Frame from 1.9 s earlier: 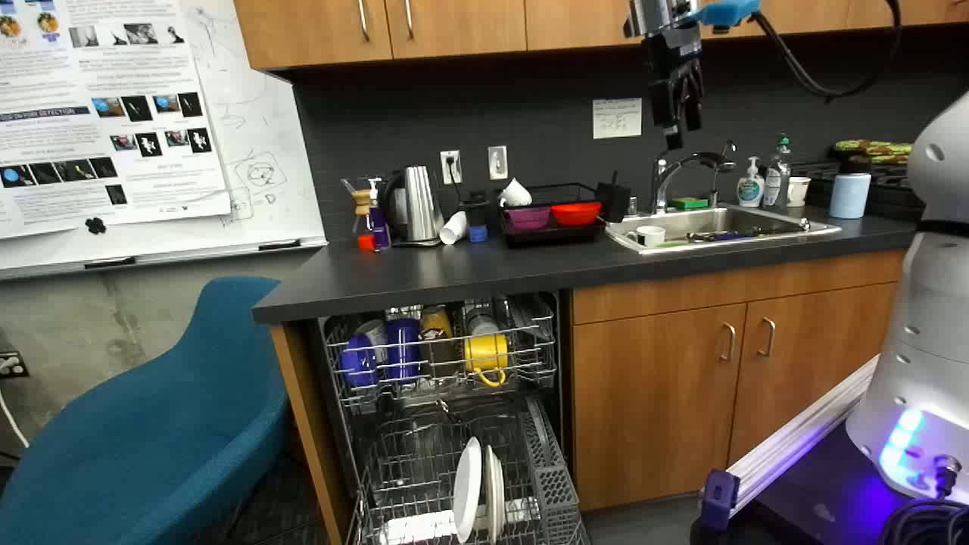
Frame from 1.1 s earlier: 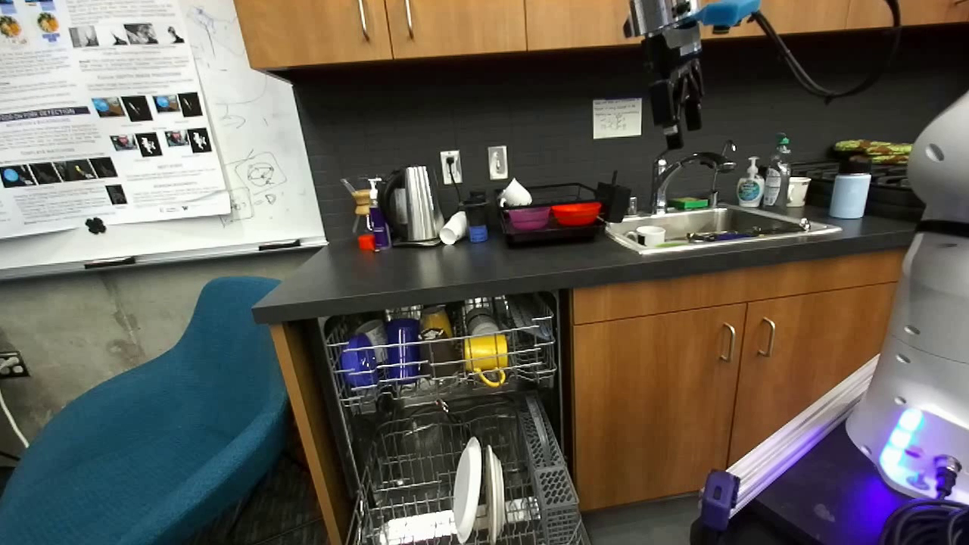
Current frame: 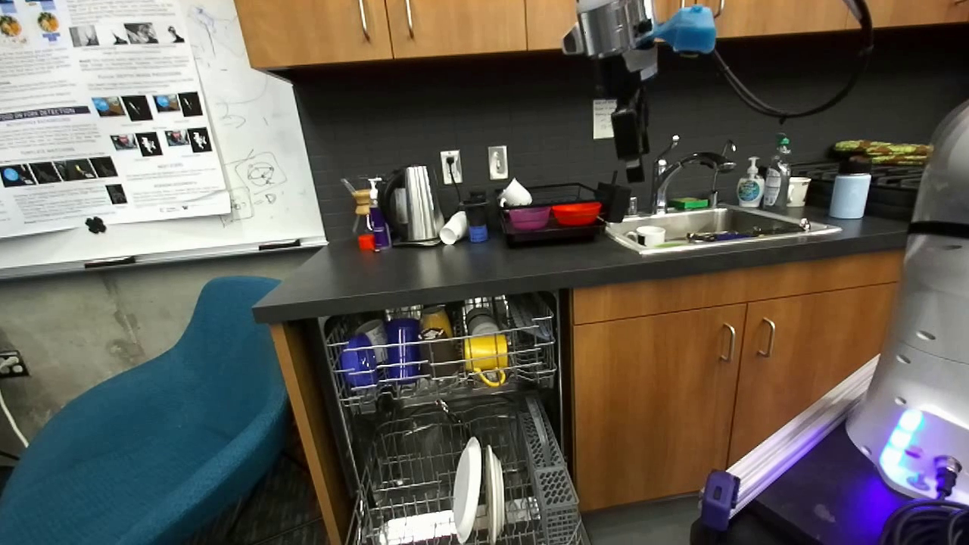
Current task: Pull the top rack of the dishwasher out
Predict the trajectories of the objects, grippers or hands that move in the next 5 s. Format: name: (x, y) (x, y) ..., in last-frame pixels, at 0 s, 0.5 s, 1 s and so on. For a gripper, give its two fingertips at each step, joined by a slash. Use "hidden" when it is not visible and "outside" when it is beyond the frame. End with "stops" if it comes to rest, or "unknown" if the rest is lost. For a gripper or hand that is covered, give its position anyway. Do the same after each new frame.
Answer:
gripper: (640, 157)/(635, 183) (567, 196)/(570, 231) (518, 242)/(521, 286) (502, 275)/(506, 328) (492, 304)/(499, 361) (450, 330)/(450, 388) (436, 323)/(431, 373) (438, 314)/(429, 360) stops

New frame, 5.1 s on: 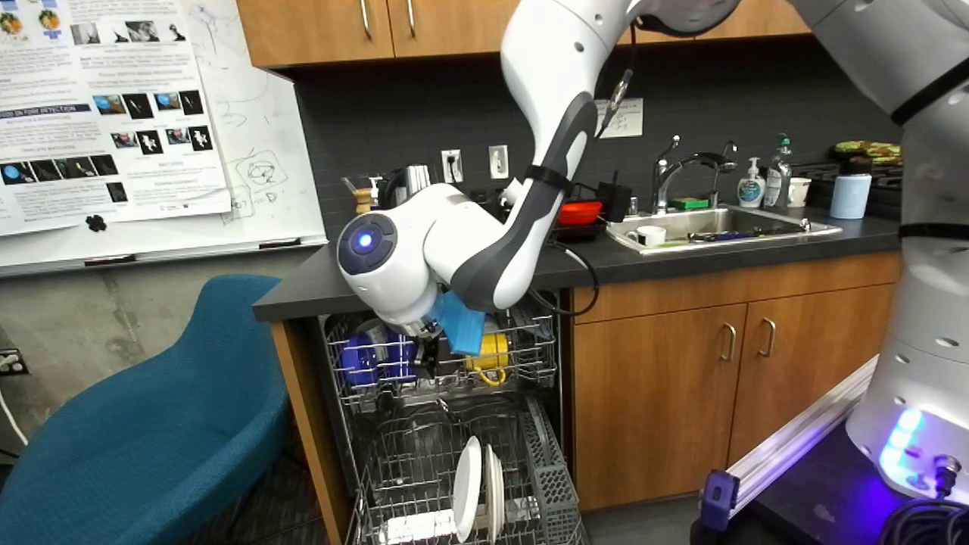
gripper: (445, 321)/(436, 366) (452, 346)/(443, 393) (433, 341)/(423, 387) (419, 345)/(412, 390) (424, 336)/(419, 379) (445, 332)/(443, 372) (454, 320)/(451, 357) (457, 318)/(454, 354) (449, 313)/(445, 349) (450, 316)/(447, 349) (454, 322)/(453, 336)

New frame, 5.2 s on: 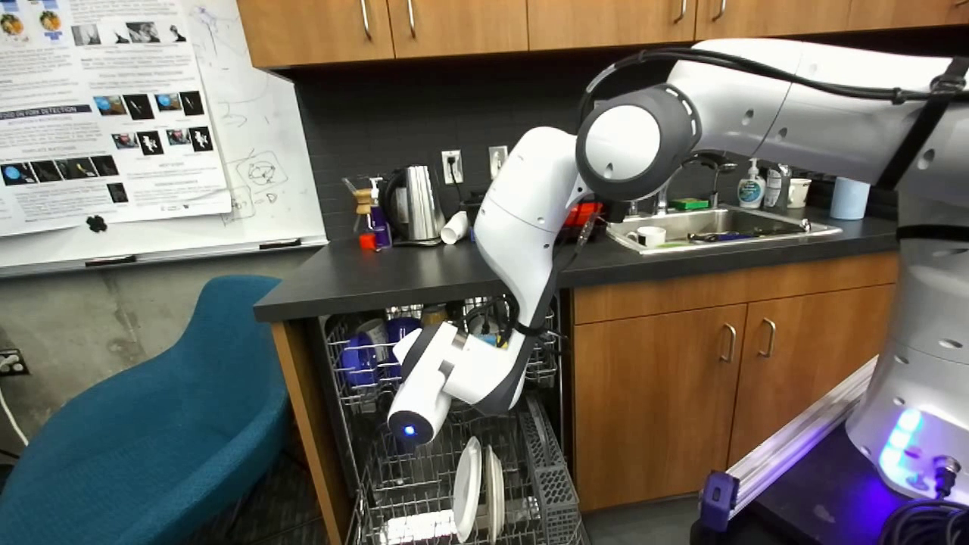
gripper: (455, 325)/(454, 332) (454, 333)/(454, 336) (455, 341)/(455, 345) (456, 343)/(456, 347) (457, 348)/(457, 351) (457, 349)/(457, 353) (458, 349)/(458, 353) stops

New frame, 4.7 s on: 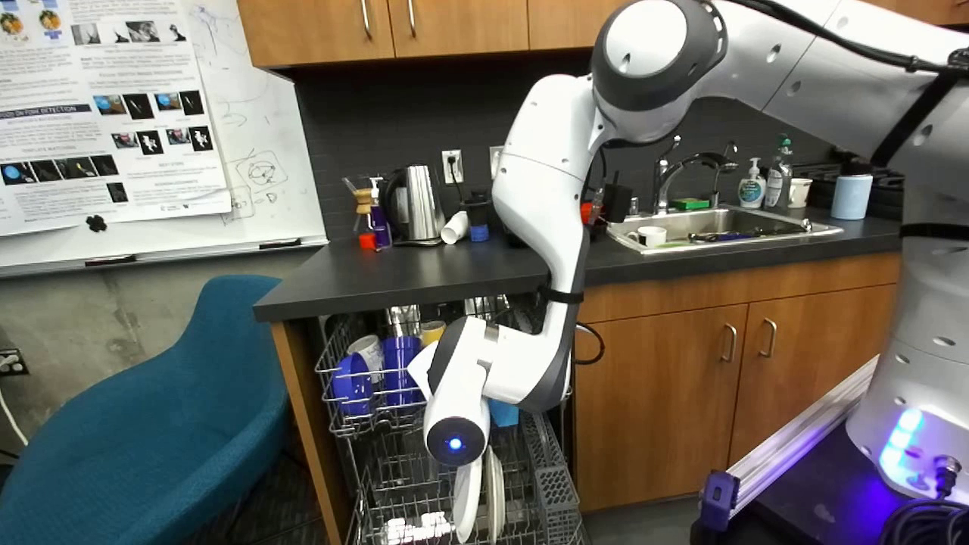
gripper: (460, 356)/(460, 360) (462, 356)/(462, 360) (465, 356)/(465, 360) (467, 358)/(467, 362) (467, 360)/(467, 364) (467, 362)/(467, 366) (467, 364)/(467, 368) (468, 369)/(467, 373) (468, 373)/(468, 377) (469, 374)/(468, 380) (506, 415)/(500, 446)

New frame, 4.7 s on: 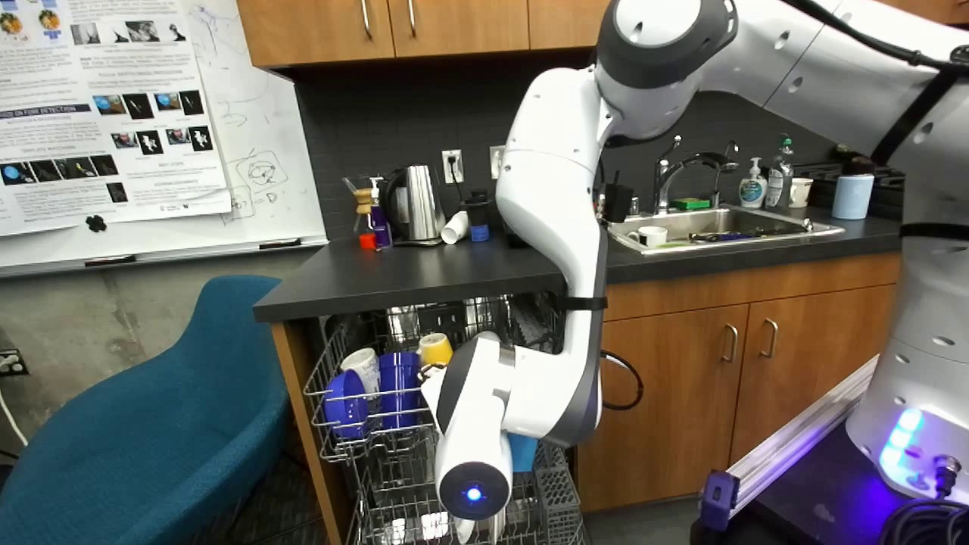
gripper: (473, 376)/(470, 388) (539, 450)/(534, 497) (560, 481)/outside (548, 425)/(533, 482) (494, 344)/(476, 396) (512, 349)/(516, 409) (559, 355)/(592, 414) (504, 306)/(538, 359) (502, 200)/(514, 255) (539, 111)/(531, 154) (552, 119)/(529, 149)

